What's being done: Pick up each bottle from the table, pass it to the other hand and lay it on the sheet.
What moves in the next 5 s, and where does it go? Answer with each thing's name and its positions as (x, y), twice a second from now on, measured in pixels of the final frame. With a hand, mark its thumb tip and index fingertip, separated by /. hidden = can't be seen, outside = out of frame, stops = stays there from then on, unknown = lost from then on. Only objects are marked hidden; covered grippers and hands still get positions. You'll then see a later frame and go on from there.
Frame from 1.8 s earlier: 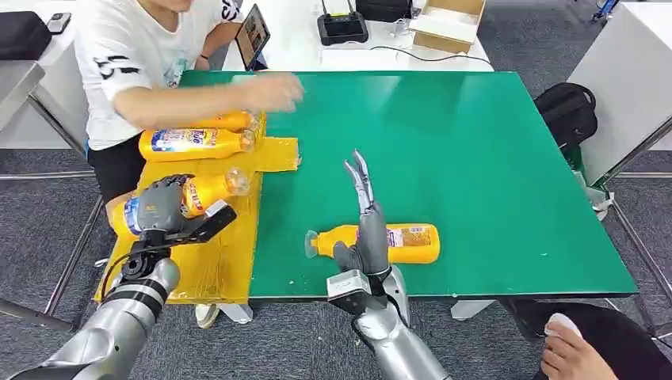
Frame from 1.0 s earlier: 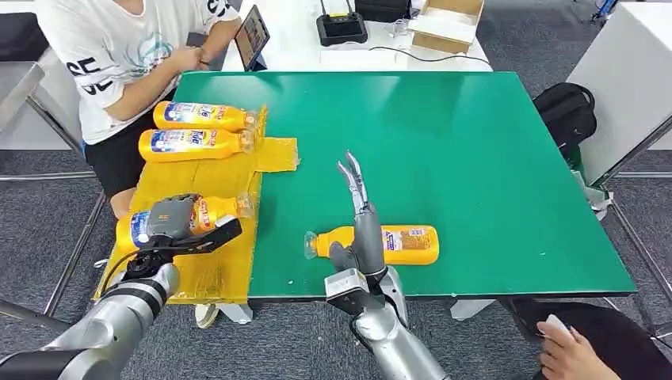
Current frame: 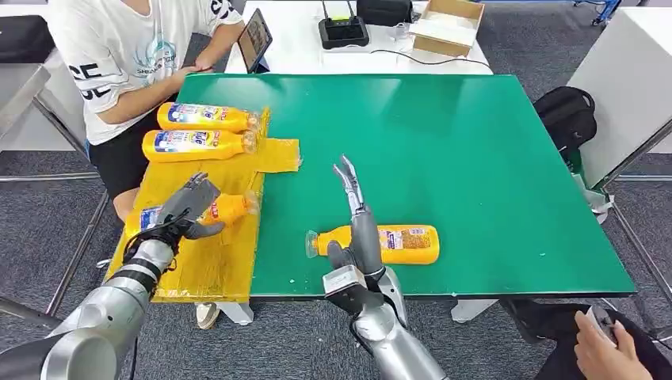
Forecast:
orange detergent bottle: (189, 216) (190, 215) (191, 215) (191, 215) (191, 215) (192, 210) (193, 205) (185, 173) stops
orange detergent bottle: (375, 244) (375, 244) (375, 244) (375, 244) (375, 242) (376, 234) (378, 225) (374, 225) (360, 198) (383, 170) (366, 173)
small white handheld device: (603, 325) (663, 340) hidden hidden hidden hidden hidden hidden hidden hidden hidden
left robot hand: (224, 226)/(206, 174) (236, 219)/(216, 169) (167, 169)/(94, 146) (174, 187)/(99, 160) (182, 187)/(107, 157) (190, 189)/(118, 158) (197, 191)/(129, 158) (206, 189)/(139, 155) (211, 194)/(146, 160) (236, 197)/(182, 155) (269, 205)/(233, 147)
right robot hand: (332, 242)/(334, 166) (337, 238)/(338, 166) (309, 237)/(334, 173) (350, 255)/(363, 213) (355, 255)/(366, 212) (362, 246)/(373, 207) (369, 237)/(379, 203) (370, 237)/(373, 208) (366, 228)/(370, 184) (384, 205)/(407, 160) (370, 207)/(393, 162)
human hand on the left: (196, 67)/(208, 71) (189, 52)/(195, 65) (189, 46)/(195, 60) (200, 56)/(210, 64) (200, 49)/(209, 61) (176, 116)/(171, 134) (152, 183)/(132, 208) (142, 154)/(144, 170) (132, 199)/(123, 216) (132, 202)/(122, 219) (128, 197)/(122, 214)
human hand on the right: (193, 67)/(190, 75) (193, 62)/(192, 71) (192, 58)/(193, 69) (194, 62)/(191, 71) (200, 61)/(196, 71) (199, 67)/(199, 77) stops
second person's hand: (616, 322)/(579, 313) (653, 338)/(627, 350) outside outside outside outside outside outside outside outside outside

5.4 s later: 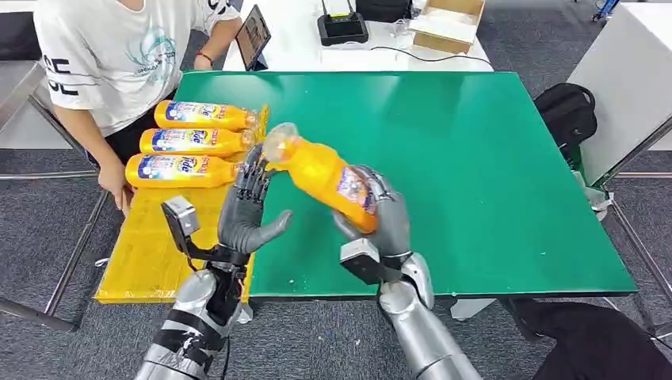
orange detergent bottle: (327, 181) (273, 197) (273, 201) (272, 204) (269, 198) (242, 192) (209, 188) (194, 192) (191, 203) (189, 213) (192, 210)
small white handheld device: hidden hidden hidden hidden hidden hidden (648, 333) (633, 331) (608, 328) (583, 324) (591, 329)
left robot hand: (289, 212)/(259, 145) (300, 212)/(275, 146) (297, 211)/(275, 156) (294, 209)/(275, 166) (295, 199)/(276, 161) (266, 201)/(255, 158) (230, 207)/(229, 157) (216, 215)/(221, 166) (218, 222)/(224, 182) (220, 230)/(228, 197) (231, 226)/(224, 182)
right robot hand: (336, 214)/(354, 168) (293, 234)/(301, 182) (289, 235)/(296, 185) (284, 236)/(290, 188) (272, 248)/(292, 181) (303, 239)/(326, 164) (345, 224)/(368, 145) (361, 219)/(381, 137) (358, 219)/(376, 136) (356, 219)/(371, 135) (351, 219)/(362, 136)
human hand on the left: (132, 194)/(126, 214) (134, 193)/(129, 213) (134, 192)/(127, 213) (133, 191)/(125, 212) (130, 199)/(126, 216) (126, 203)/(124, 219) stops
second person's hand: outside outside outside outside outside outside (669, 334)/(637, 326) (653, 333)/(620, 324) (627, 332)/(590, 319) (601, 331)/(561, 314) (607, 331)/(569, 317)

